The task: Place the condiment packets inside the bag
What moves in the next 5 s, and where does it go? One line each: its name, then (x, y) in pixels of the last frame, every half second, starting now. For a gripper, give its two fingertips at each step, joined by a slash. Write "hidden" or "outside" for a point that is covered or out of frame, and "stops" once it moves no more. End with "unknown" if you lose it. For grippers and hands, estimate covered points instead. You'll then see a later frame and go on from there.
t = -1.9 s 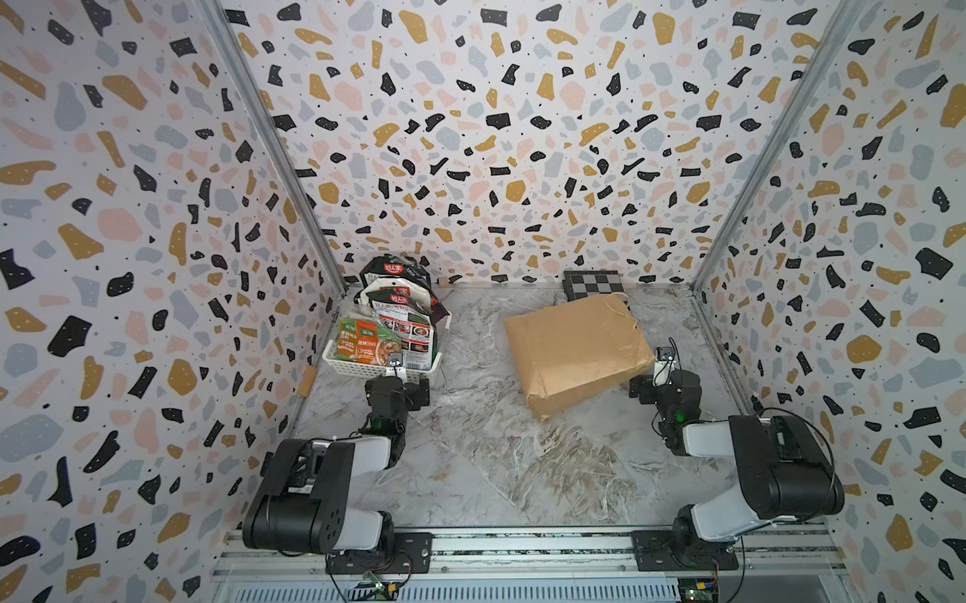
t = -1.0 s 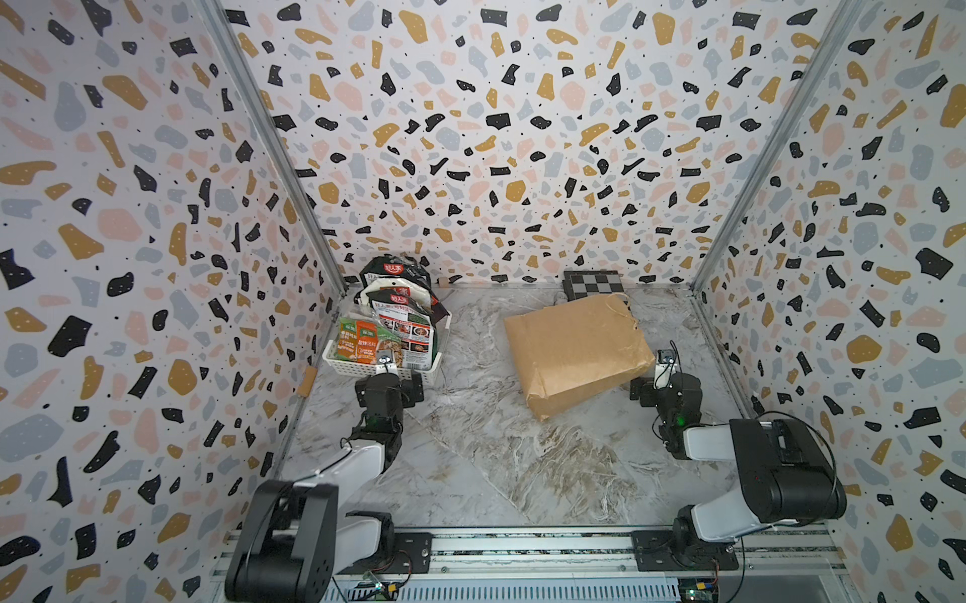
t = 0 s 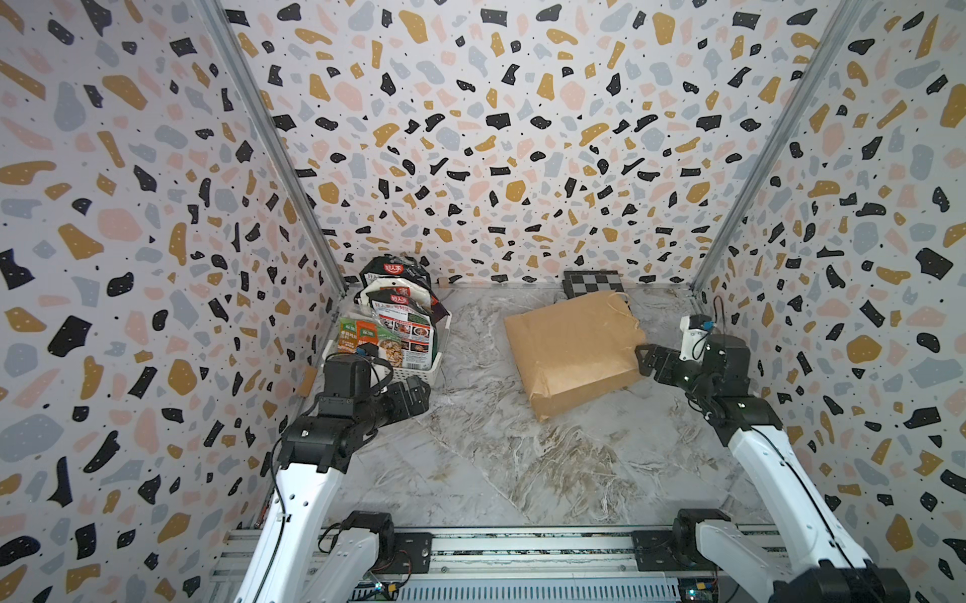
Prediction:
brown paper bag: (578, 353) (571, 356) (584, 357) (571, 368) (568, 373) (575, 374) (570, 373) (568, 380) (535, 394) (393, 394) (292, 407)
robot's left gripper: (390, 401)/(428, 388) (387, 412)/(427, 402) (382, 392)/(422, 378) (386, 403)/(423, 389) (417, 411)/(447, 393) (497, 390)/(536, 378) (514, 378)/(554, 364) (515, 391)/(535, 384) (500, 384)/(500, 384) (359, 385)/(359, 385) (240, 409)/(240, 409)
robot's right gripper: (639, 348)/(672, 357) (627, 349)/(628, 349) (600, 337)/(600, 337) (563, 401)/(566, 395) (562, 419)/(577, 386) (607, 337)/(640, 320) (597, 348)/(599, 347) (595, 365)/(597, 364) (600, 373)/(621, 354) (571, 341)/(589, 341) (477, 351)/(489, 354)

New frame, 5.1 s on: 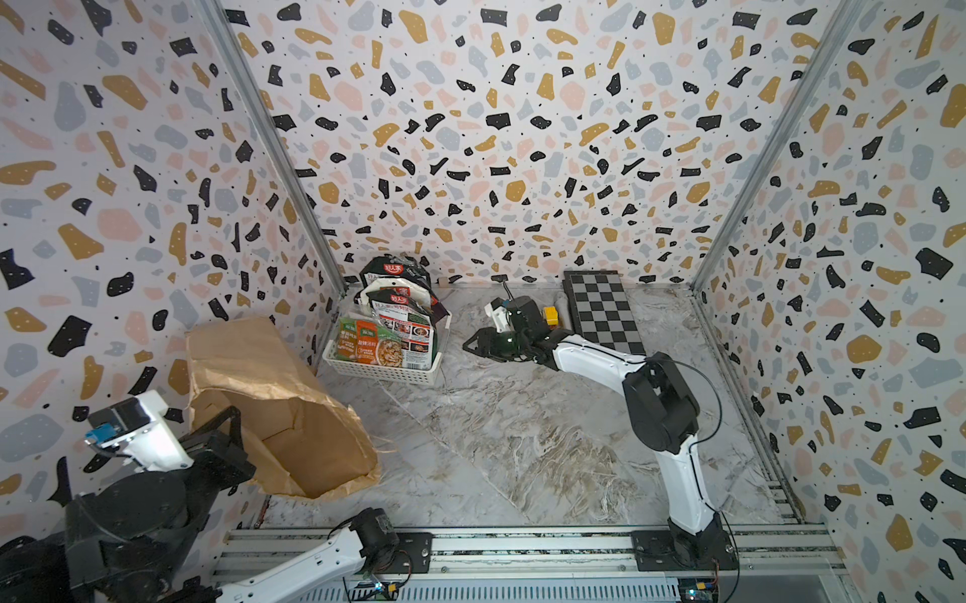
brown paper bag: (278, 412) (285, 409) (281, 415) (290, 404) (343, 395) (426, 406) (453, 409) (448, 396) (454, 406) stops
white plastic basket: (385, 347) (385, 347) (385, 347) (427, 359) (509, 394) (569, 407) (580, 407) stops
dark green and white condiment packet: (401, 335) (401, 335) (401, 335) (442, 353) (531, 386) (595, 401) (608, 406) stops
dark green and white condiment packet: (397, 286) (397, 286) (394, 286) (433, 302) (522, 333) (586, 345) (598, 347) stops
white and yellow condiment packet: (395, 312) (395, 312) (395, 312) (433, 327) (520, 357) (583, 369) (596, 371) stops
green and orange packets: (368, 342) (368, 342) (368, 342) (408, 361) (491, 395) (549, 406) (562, 409) stops
black and red packet: (420, 308) (420, 308) (418, 308) (455, 323) (543, 353) (610, 366) (611, 357) stops
robot's left gripper: (238, 409)/(238, 409) (235, 413)/(236, 413) (239, 416)/(239, 416) (248, 403)/(248, 403) (297, 384)/(298, 384) (394, 373)/(394, 373) (423, 364)/(423, 364) (414, 384)/(415, 384) (419, 396)/(419, 395) stops
robot's right gripper: (463, 346)/(475, 349) (437, 344)/(447, 349) (436, 341)/(439, 343) (475, 361)/(478, 364) (562, 399)/(565, 402) (622, 414)/(625, 418) (638, 392)/(653, 404) (642, 369)/(660, 365) (613, 384)/(633, 373) (620, 411)/(638, 405) (613, 415)/(629, 410)

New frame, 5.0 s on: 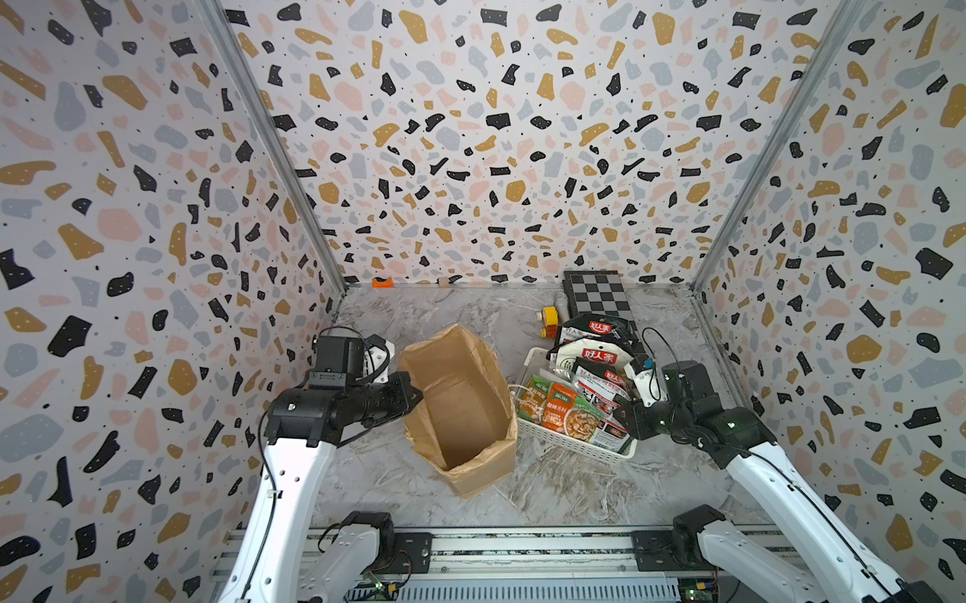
brown paper bag: (459, 410) (456, 409) (455, 407) (456, 407) (458, 407) (460, 407) (467, 407) (477, 404) (479, 400) (475, 401) (463, 382)
dark green and white condiment packet: (604, 404) (613, 392) (613, 313) (541, 322) (492, 364) (479, 371) (478, 384) (481, 411) (482, 405) (484, 372) (488, 362)
robot's left gripper: (421, 396)/(421, 396) (418, 396)/(418, 396) (420, 395)/(420, 395) (421, 393)/(422, 393) (423, 392)/(423, 392) (425, 390)/(425, 390) (431, 388)/(431, 388) (441, 374)/(441, 374) (448, 375)/(448, 375) (443, 379)/(443, 379) (427, 371)/(428, 371)
robot's right gripper: (614, 414)/(628, 410) (637, 400)/(637, 399) (630, 320)/(630, 319) (540, 318)/(540, 318) (491, 374)/(491, 374) (484, 355)/(484, 354) (494, 407)/(494, 406) (505, 417)/(505, 416) (499, 424)/(499, 424) (482, 392)/(482, 391) (494, 356)/(494, 356)

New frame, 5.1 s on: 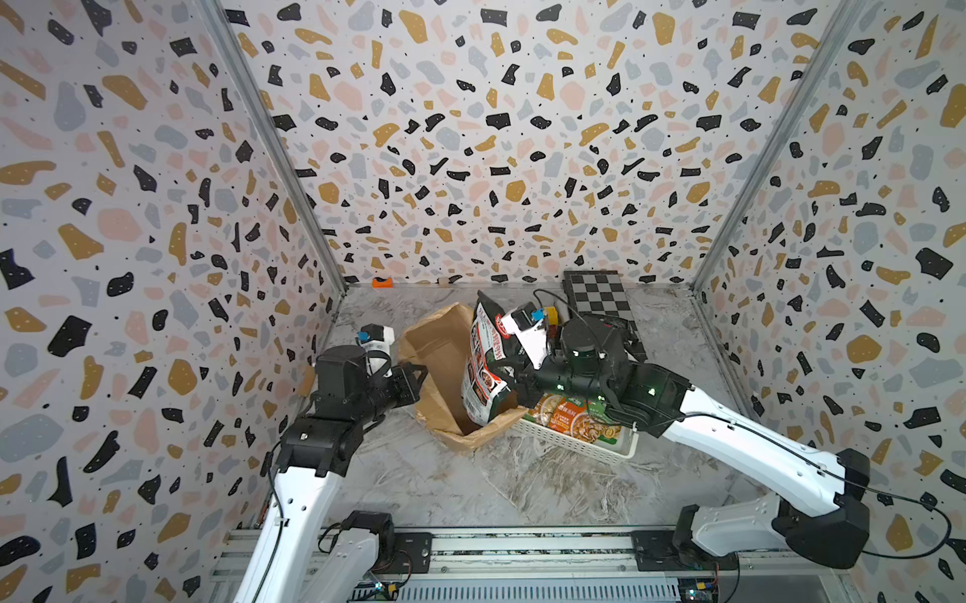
brown paper bag: (460, 378) (456, 378) (457, 392) (454, 396) stops
dark green and white condiment packet: (489, 362) (475, 348) (478, 357) (529, 390) (519, 406) (487, 365) (454, 349) (453, 363) (456, 369) (462, 382) (472, 407)
robot's left gripper: (425, 370)/(426, 370) (387, 377)/(426, 368) (379, 342)/(423, 353) (452, 326)/(468, 379) (515, 402)/(509, 429) (481, 379)/(481, 380) (428, 368)/(428, 368) (455, 366)/(455, 366) (467, 375)/(467, 376) (459, 391)/(471, 399) (426, 368)/(457, 380)
robot's right gripper: (490, 364)/(490, 364) (478, 353)/(478, 353) (484, 370)/(484, 369) (549, 413)/(549, 412) (554, 434)/(554, 433) (570, 405)/(572, 345) (536, 395)/(546, 347) (548, 405)/(560, 358) (547, 415)/(559, 370) (546, 415)/(558, 370) (559, 394)/(579, 356)

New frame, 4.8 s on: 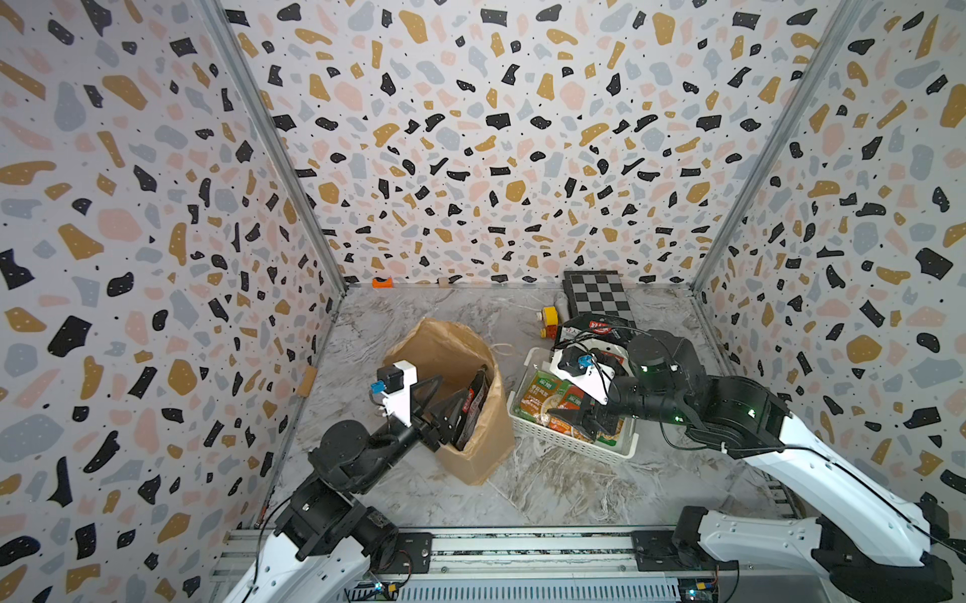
dark green and white condiment packet: (598, 347) (598, 346) (597, 343) (603, 324) (608, 323) (612, 343) (619, 360) (626, 377) (622, 385) (560, 370) (479, 351)
robot's left gripper: (443, 377)/(465, 390) (394, 363)/(440, 373) (388, 377)/(435, 389) (392, 372)/(438, 387) (467, 309)/(505, 339) (584, 341)/(601, 392) (546, 363)/(559, 428) (614, 379)/(630, 416) (626, 374)/(627, 375) (504, 350)/(504, 351) (431, 347)/(431, 347)
robot's right gripper: (550, 411)/(565, 368) (608, 337)/(638, 322) (611, 321)/(616, 319) (620, 307)/(621, 306) (649, 269)/(650, 269) (677, 318)/(677, 317) (677, 324)/(678, 324) (674, 321)/(674, 320) (676, 322)/(676, 321) (672, 351)/(690, 322) (657, 349)/(672, 328)

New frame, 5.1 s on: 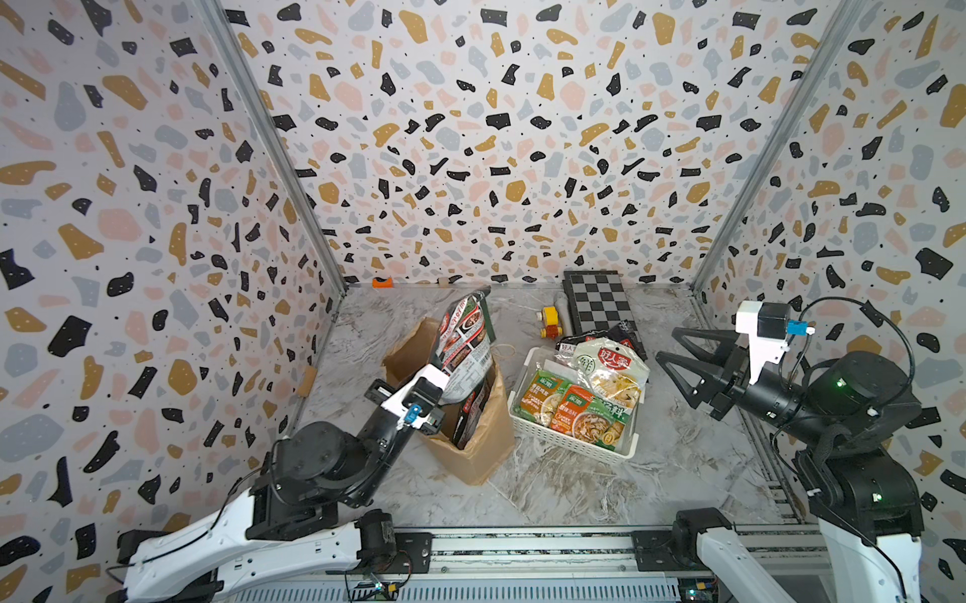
dark green and white condiment packet: (463, 347) (455, 341) (425, 341) (458, 362) (448, 390) (450, 406) stops
white and yellow condiment packet: (610, 374) (610, 374) (610, 374) (610, 374) (610, 374) (606, 374) (606, 372) (608, 369) (624, 339) (612, 368) (596, 407)
robot's left gripper: (442, 351)/(442, 351) (429, 343)/(429, 343) (411, 343)/(411, 343) (441, 361)/(441, 361) (432, 384)/(446, 389) (391, 355)/(440, 370) (389, 368)/(437, 387) (395, 372)/(441, 392) (465, 338)/(503, 373) (559, 318)/(579, 362) (588, 393)/(585, 427)
robot's right gripper: (656, 351)/(671, 330) (653, 363)/(668, 341) (652, 364)/(668, 342) (651, 370)/(667, 348) (643, 372)/(658, 353) (614, 358)/(637, 355) (625, 369)/(649, 372) (635, 366)/(635, 366) (652, 334)/(652, 334) (645, 362)/(645, 362) (654, 380)/(654, 380)

